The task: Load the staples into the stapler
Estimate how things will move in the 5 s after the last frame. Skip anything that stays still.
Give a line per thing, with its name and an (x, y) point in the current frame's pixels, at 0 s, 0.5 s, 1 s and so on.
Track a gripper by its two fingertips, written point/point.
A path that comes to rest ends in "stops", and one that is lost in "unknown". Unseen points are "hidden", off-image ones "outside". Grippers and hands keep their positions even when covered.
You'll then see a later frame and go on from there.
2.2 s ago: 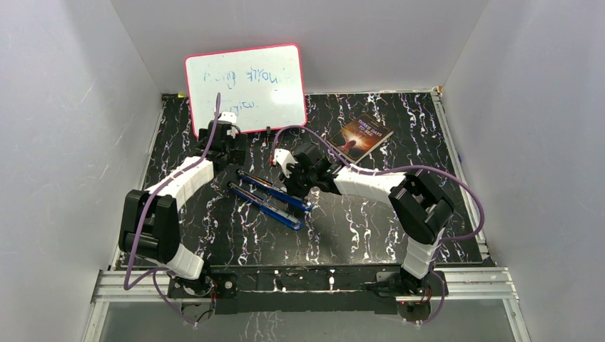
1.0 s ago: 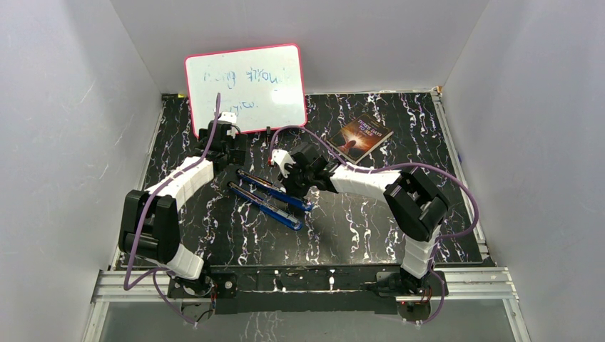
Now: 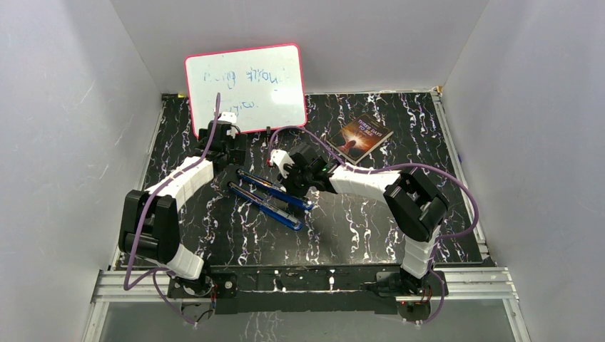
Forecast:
robot's right gripper: (288, 192)/(289, 190) (289, 192)/(289, 190) (289, 191)/(290, 189) (290, 191)/(291, 189) (292, 191)/(293, 189) (294, 190)/(295, 188) (313, 174)/(314, 172) (314, 175)/(317, 173) (312, 174)/(320, 169) stops

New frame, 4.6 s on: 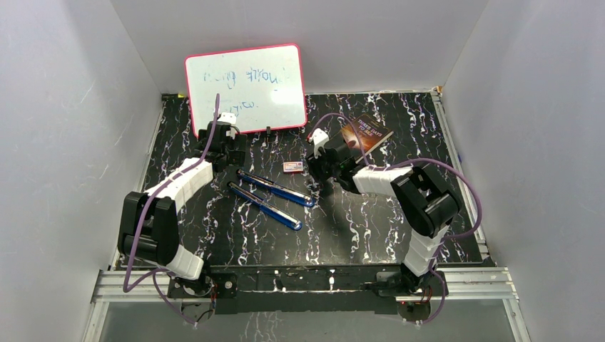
robot's right gripper: (310, 171)/(318, 165) (311, 172)/(319, 167) (313, 173)/(317, 170) (315, 172)/(317, 171) (297, 166)/(298, 164) (295, 188)/(297, 186) (297, 186)/(298, 184) (293, 188)/(294, 187) (293, 193)/(294, 191) (295, 196)/(296, 194) (297, 198)/(298, 196)

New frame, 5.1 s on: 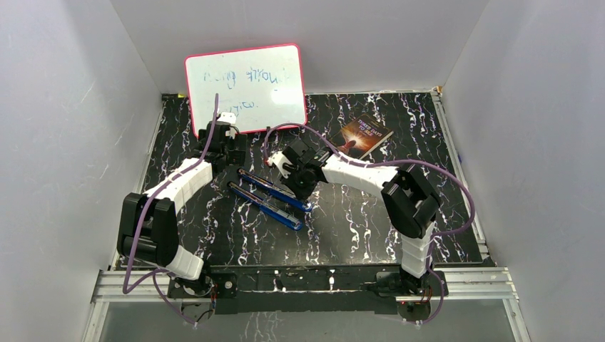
robot's right gripper: (299, 198)/(300, 197) (304, 197)/(305, 195) (290, 183)/(291, 181) (292, 199)/(294, 197) stops

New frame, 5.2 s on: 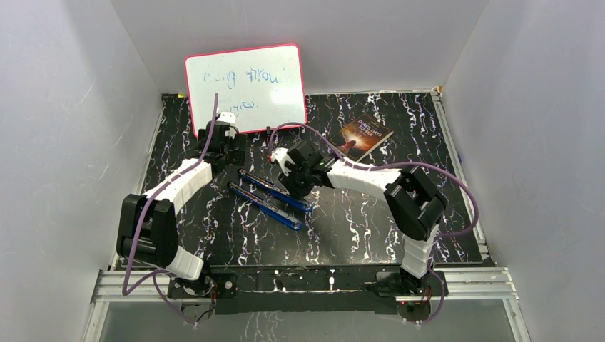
robot's right gripper: (292, 197)/(296, 191) (285, 186)/(290, 179) (285, 190)/(290, 184) (287, 192)/(292, 186) (291, 195)/(296, 189) (291, 188)/(296, 183) (292, 192)/(297, 188) stops

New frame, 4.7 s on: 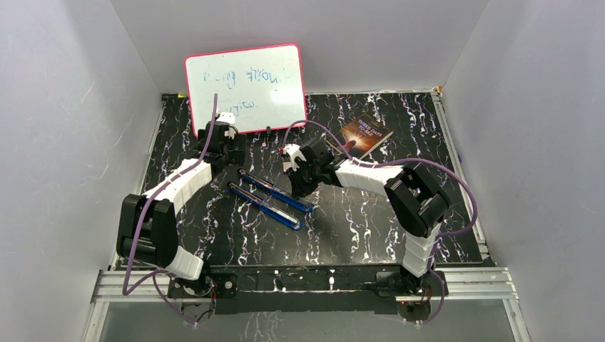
robot's right gripper: (293, 195)/(295, 193) (291, 189)/(292, 188) (308, 183)/(309, 182) (319, 183)/(321, 182) (316, 179)/(321, 177) (315, 181)/(322, 176) (314, 182)/(320, 178) (317, 178)/(319, 177) (309, 169)/(314, 165) stops

